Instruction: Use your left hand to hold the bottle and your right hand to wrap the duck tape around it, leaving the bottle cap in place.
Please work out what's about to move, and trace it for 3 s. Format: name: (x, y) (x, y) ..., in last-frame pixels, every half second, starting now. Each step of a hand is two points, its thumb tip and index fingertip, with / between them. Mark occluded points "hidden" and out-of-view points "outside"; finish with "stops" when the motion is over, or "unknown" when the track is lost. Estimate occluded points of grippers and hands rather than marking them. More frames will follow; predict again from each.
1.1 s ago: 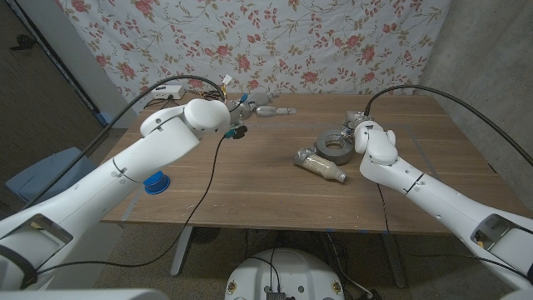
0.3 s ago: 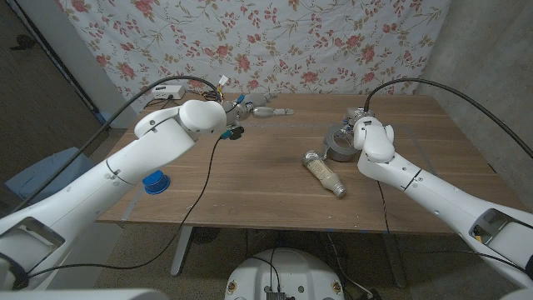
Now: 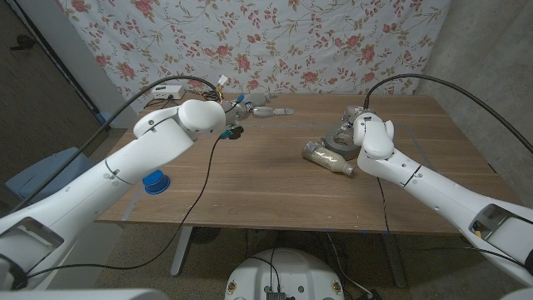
left robot hand: (294, 112)/(277, 95) (292, 111)/(276, 95) (291, 105)/(276, 88) (291, 99)/(278, 83) (288, 93)/(279, 78) (277, 87)/(273, 78) (269, 85)/(266, 79)
right robot hand: (337, 133)/(341, 123) (332, 130)/(340, 118) (326, 120)/(333, 108) (320, 105)/(325, 97) (319, 93)/(321, 87) (325, 83)/(324, 82) (331, 78)/(326, 80)

